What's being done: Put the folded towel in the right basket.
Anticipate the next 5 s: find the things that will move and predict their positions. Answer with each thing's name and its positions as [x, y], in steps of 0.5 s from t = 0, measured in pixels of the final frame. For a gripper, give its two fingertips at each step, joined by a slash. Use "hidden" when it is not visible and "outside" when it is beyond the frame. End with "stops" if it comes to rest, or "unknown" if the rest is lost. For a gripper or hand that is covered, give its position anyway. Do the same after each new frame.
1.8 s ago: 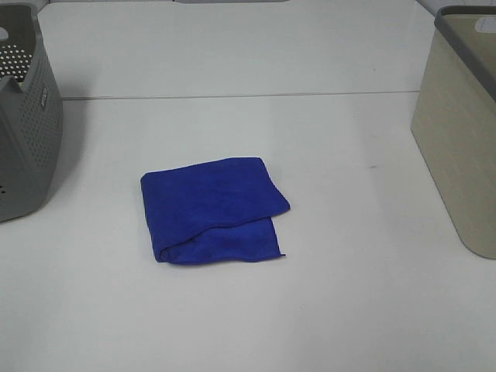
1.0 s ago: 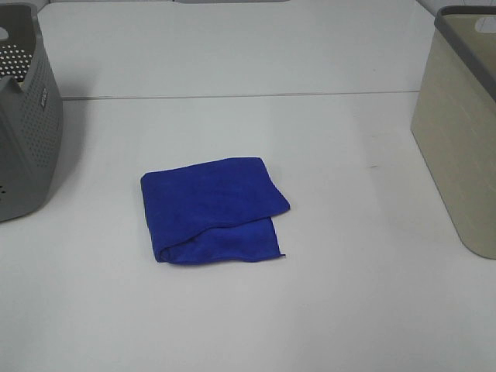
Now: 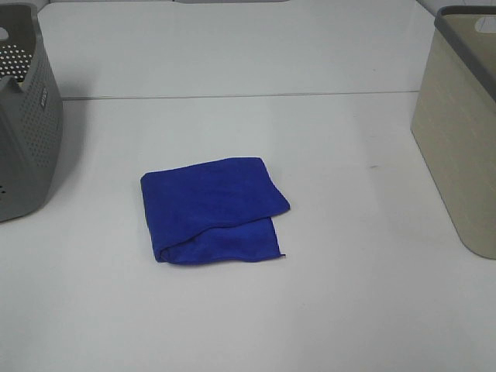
blue folded towel: [211, 211] [211, 211] [211, 211] [211, 211] [211, 211] [211, 211] [211, 211] [211, 211] [211, 211] [209, 211] [187, 216]
black robot gripper: outside outside outside outside outside outside [343, 8]/[377, 55] [254, 124]/[301, 149] [261, 199]/[308, 219] [247, 197]/[294, 219] [191, 231]/[247, 234]

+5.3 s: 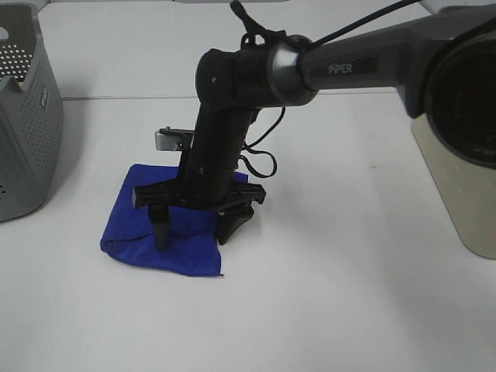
blue folded towel: [175, 219] [171, 216] [156, 217] [149, 192] [212, 64] [394, 3] hidden [486, 33] hidden hidden hidden
black robot gripper: [160, 250]/[222, 243] [191, 248]/[210, 242] [174, 239]/[183, 234] [156, 191]/[163, 189] [181, 25]/[188, 29] outside outside outside outside outside outside

